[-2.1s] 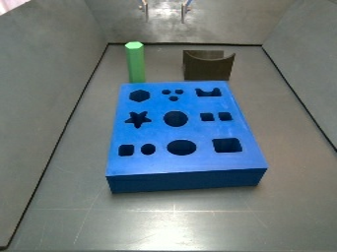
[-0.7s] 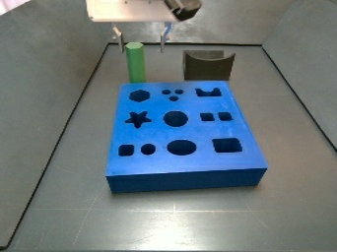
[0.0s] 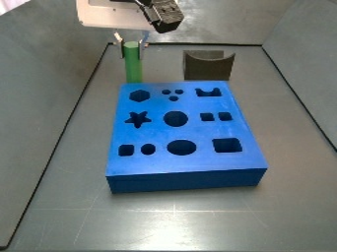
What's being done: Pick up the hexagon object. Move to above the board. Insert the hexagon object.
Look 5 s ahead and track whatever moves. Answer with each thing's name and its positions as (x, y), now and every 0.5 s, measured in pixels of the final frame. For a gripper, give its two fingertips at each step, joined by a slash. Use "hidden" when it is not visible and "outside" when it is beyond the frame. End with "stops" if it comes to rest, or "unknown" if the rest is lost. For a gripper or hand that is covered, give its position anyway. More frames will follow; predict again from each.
green hexagonal peg: (133, 65) (131, 63) (130, 60) (123, 48) (113, 25) (105, 7) hidden hidden hidden (147, 0) (156, 3)
gripper: (141, 59)/(126, 58) (139, 57)/(123, 56) (142, 57)/(126, 57) (132, 42)/(115, 40) (124, 18)/(104, 16) outside outside outside outside outside outside

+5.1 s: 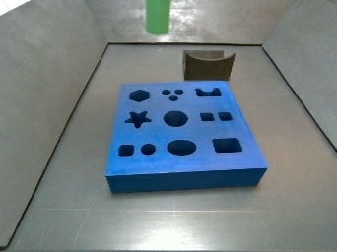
green hexagonal peg: (158, 3) (162, 25) (156, 52) (148, 67) (140, 71) (137, 72) (138, 73) (138, 73) (140, 80) (141, 87) (142, 94)
gripper: outside (175, 16)/(152, 15) (168, 39)/(146, 39) (159, 65)/(138, 64) (146, 68)/(125, 66) (150, 70)/(129, 67) (150, 70)/(129, 68) (151, 69)/(129, 68) (152, 77)/(132, 77) (151, 82)/(132, 83) (153, 89)/(134, 91)

